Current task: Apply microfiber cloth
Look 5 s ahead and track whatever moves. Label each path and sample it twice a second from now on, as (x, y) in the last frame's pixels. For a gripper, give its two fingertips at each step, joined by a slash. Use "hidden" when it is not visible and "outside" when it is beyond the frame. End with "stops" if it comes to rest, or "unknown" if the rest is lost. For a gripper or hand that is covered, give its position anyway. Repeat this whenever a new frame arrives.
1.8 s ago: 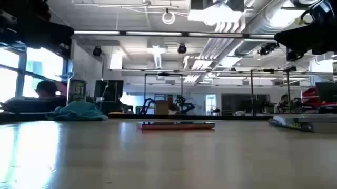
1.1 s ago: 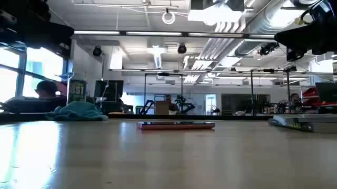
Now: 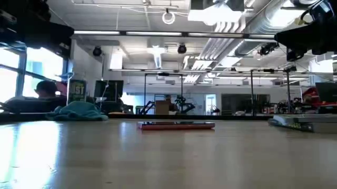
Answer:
pink smartphone: (176, 125) (176, 125) (176, 125) (176, 125) (176, 125) (176, 125) (177, 125) (178, 126) (176, 124) (174, 114) (184, 76)
left gripper: (74, 30)/(72, 33) (76, 24)/(74, 27) (84, 14)/(83, 17) (104, 24)/(104, 30) (131, 59)/(132, 63) (149, 86)/(148, 83) (150, 108)/(152, 106) (150, 125)/(154, 122) (148, 128)/(155, 124) (154, 129)/(159, 123) (155, 88)/(156, 86)
right gripper: (274, 36)/(276, 39) (274, 35)/(276, 39) (275, 27)/(276, 31) (275, 23)/(276, 27) outside (271, 28)/(275, 31) (235, 60)/(238, 62) (210, 96)/(209, 94) (204, 127)/(195, 113) (180, 119)/(177, 104) (182, 77)/(186, 68)

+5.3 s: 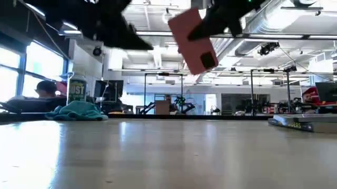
pink smartphone: (193, 41) (190, 47) (182, 51) (180, 47) (175, 41) (171, 39) (169, 38) (170, 39) (168, 33) (165, 21) (180, 5)
left gripper: (152, 48)/(151, 47) (148, 18)/(148, 22) (151, 25)/(151, 30) (152, 27)/(152, 33) (155, 18)/(155, 27) (169, 17)/(166, 26) (172, 9)/(168, 16) (171, 7)/(168, 12) (171, 7)/(168, 12) outside (133, 27)/(127, 32)
right gripper: (188, 38)/(191, 37) (184, 39)/(186, 40) (176, 43)/(179, 44) (175, 39)/(177, 41) (170, 32)/(173, 34) (165, 29)/(168, 32) (163, 29)/(167, 32) (164, 29)/(168, 34) (164, 30)/(168, 36) (164, 32)/(168, 36) (180, 17)/(183, 21)

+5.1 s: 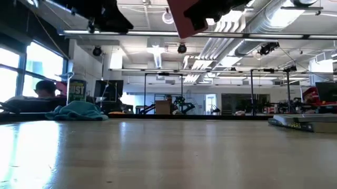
pink smartphone: (183, 2) (188, 7) (191, 12) (192, 12) (194, 14) (195, 16) (196, 16) (199, 16) (206, 21) (209, 32) (210, 37)
green air duster can: (77, 91) (77, 91) (77, 91) (77, 91) (77, 91) (77, 91) (79, 88) (92, 79) (114, 60) (117, 43) (108, 38)
left gripper: (133, 27)/(127, 32) (109, 44)/(103, 45) (93, 58)/(86, 57) (89, 62)/(82, 58) (86, 68)/(79, 63) (84, 73)/(77, 66) (85, 71)/(80, 63) (95, 57)/(91, 51) (111, 31)/(102, 25) (118, 14)/(106, 7) outside
right gripper: (184, 14)/(187, 17) (189, 20)/(193, 24) (193, 25)/(197, 27) (194, 25)/(198, 28) (197, 28)/(200, 30) (200, 29)/(203, 32) (200, 29)/(203, 32) (203, 29)/(206, 32) (208, 32)/(211, 34) (210, 40)/(213, 42) (212, 45)/(214, 47)

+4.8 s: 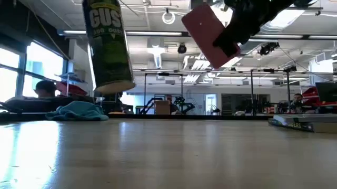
pink smartphone: (211, 36) (209, 38) (207, 39) (205, 40) (206, 35) (207, 30) (207, 29) (207, 27) (204, 25) (179, 19) (151, 38)
green air duster can: (107, 34) (109, 44) (110, 54) (112, 63) (113, 70) (115, 76) (115, 76) (115, 76) (128, 74) (131, 74) (131, 74)
left gripper: outside outside outside (116, 16)/(104, 6) (117, 17)/(116, 9) (118, 18)/(127, 13) (106, 39)/(124, 15) (95, 59)/(121, 18) (109, 43)/(111, 12) outside (98, 20)/(47, 22)
right gripper: (213, 45)/(215, 46) (210, 46)/(213, 48) (208, 48)/(210, 50) (206, 49)/(209, 50) (207, 44)/(210, 46) (209, 39)/(211, 41) (208, 38)/(211, 40) (208, 37)/(211, 39) (204, 35)/(207, 38) (178, 30)/(181, 32) (153, 49)/(157, 50)

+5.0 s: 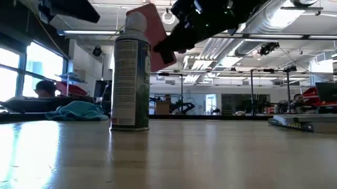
pink smartphone: (151, 38) (160, 51) (166, 62) (168, 59) (169, 55) (166, 49) (164, 43) (163, 38) (161, 34) (150, 47) (148, 51)
green air duster can: (131, 74) (131, 74) (132, 74) (136, 74) (140, 75) stops
left gripper: (98, 20)/(47, 22) (121, 46)/(116, 51) (136, 46)/(132, 53) (142, 46)/(138, 52) (145, 45)/(141, 50) (138, 39)/(135, 43) (141, 31)/(138, 34) (147, 21)/(144, 26) (152, 12)/(149, 17) (147, 29)/(144, 32) (146, 33)/(143, 36)
right gripper: (153, 49)/(157, 50) (160, 62)/(163, 62) (165, 72)/(169, 72) (168, 69)/(171, 68) (169, 64)/(172, 64) (165, 57)/(168, 57) (164, 51)/(167, 53) (164, 46)/(167, 49) (164, 41)/(166, 46) (181, 24)/(182, 18) (156, 43)/(160, 46)

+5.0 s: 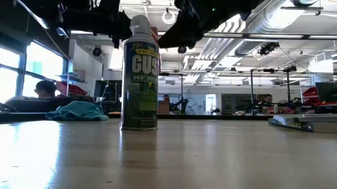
pink smartphone: (148, 51) (147, 51) (150, 54) (156, 57) (157, 57) (153, 50) (151, 54) (152, 59) (154, 74) (158, 69) (149, 56)
left gripper: (146, 33)/(143, 36) (145, 33)/(142, 36) (147, 36)/(144, 40) (155, 39)/(151, 42) (156, 38)/(153, 42) (148, 34)/(145, 37) (147, 36)/(145, 40) (149, 42)/(146, 45) (152, 56)/(149, 59) (156, 50)/(152, 54) (145, 40)/(142, 43)
right gripper: (156, 43)/(160, 46) (146, 37)/(150, 39) (146, 24)/(148, 28) (139, 23)/(142, 27) (138, 25)/(140, 29) stops

